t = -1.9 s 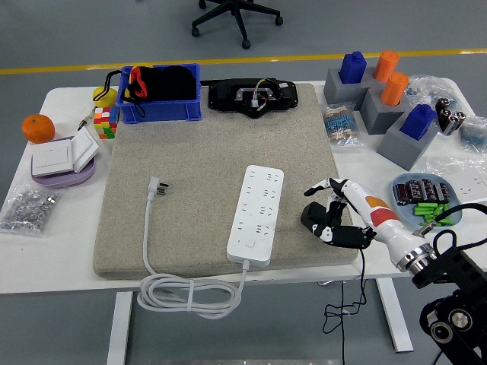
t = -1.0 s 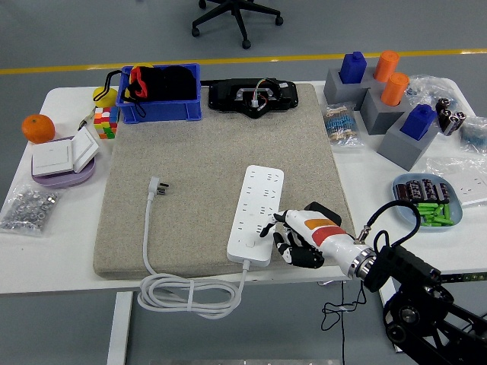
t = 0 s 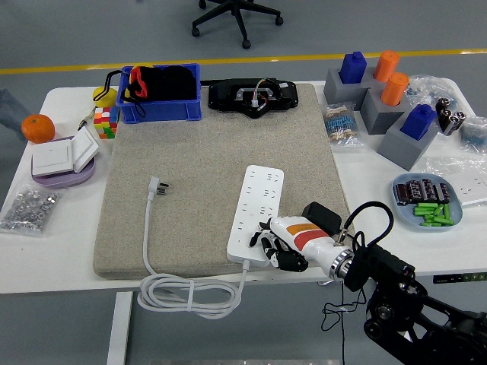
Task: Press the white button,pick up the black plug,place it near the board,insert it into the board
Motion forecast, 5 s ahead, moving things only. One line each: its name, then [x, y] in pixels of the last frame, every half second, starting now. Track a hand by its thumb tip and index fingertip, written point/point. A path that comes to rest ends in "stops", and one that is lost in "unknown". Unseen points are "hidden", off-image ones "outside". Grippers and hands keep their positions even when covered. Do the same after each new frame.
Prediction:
white and black robot hand: [263, 240]/[251, 246] [263, 239]/[250, 246] [264, 239]/[251, 247] [264, 239]/[252, 249] [263, 226]/[251, 229] [291, 212]/[281, 190] [308, 219]/[311, 174] [312, 232]/[322, 186] [314, 232]/[317, 198] [317, 229]/[313, 204] [312, 227]/[309, 205]
human hand on the left: outside outside [11, 97]/[13, 102] [29, 78]/[31, 84] [199, 134]/[188, 164] [230, 179]/[218, 225] [244, 200]/[231, 251] [245, 203]/[233, 253] stops
human hand on the right: outside outside [142, 12]/[150, 20] [231, 26]/[243, 35] [248, 17]/[255, 26] outside outside outside outside outside [215, 5]/[218, 8]

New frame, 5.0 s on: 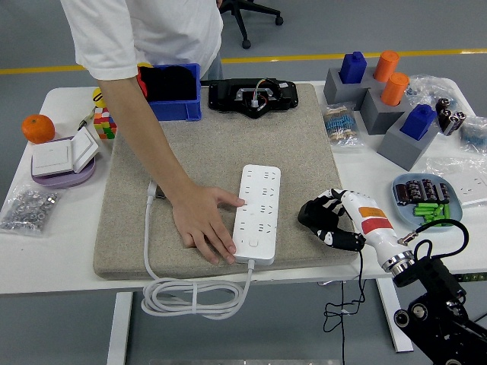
black power adapter plug: [318, 217] [311, 205] [287, 205] [274, 214] [272, 220] [272, 223] [275, 220] [278, 221] stops
white and black robot hand: [312, 227]/[309, 205] [306, 216]/[307, 195] [284, 218]/[285, 194] [271, 227]/[272, 202] [268, 233]/[269, 207] [268, 236]/[270, 210] [272, 233]/[272, 207] [275, 233]/[276, 208] stops

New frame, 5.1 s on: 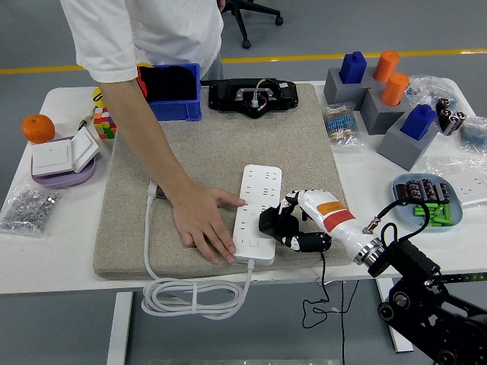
white and black robot hand: [277, 236]/[279, 211] [277, 239]/[277, 212] [278, 240]/[272, 209] [277, 241]/[267, 193] [277, 238]/[269, 187] [287, 245]/[285, 204] [288, 248]/[282, 217] [286, 247]/[284, 219] [279, 249]/[275, 218] [269, 249]/[263, 217] [258, 252]/[249, 224]

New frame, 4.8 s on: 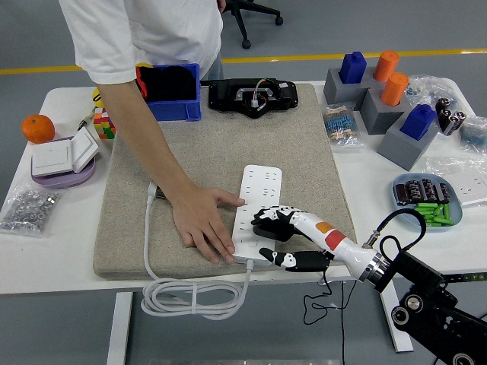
white and black robot hand: [260, 251]/[251, 223] [254, 254]/[246, 226] [250, 253]/[241, 225] [290, 217]/[286, 187] [340, 183]/[344, 153] [413, 158]/[428, 129] [449, 138]/[473, 108] [453, 141]/[475, 116] [453, 141]/[474, 118] [454, 148]/[476, 119] [451, 158]/[471, 132]
human hand on the right: [217, 7]/[221, 13] [218, 8]/[222, 14] [218, 8]/[223, 15] [209, 28]/[215, 35] [174, 46]/[184, 53] outside outside outside outside outside outside

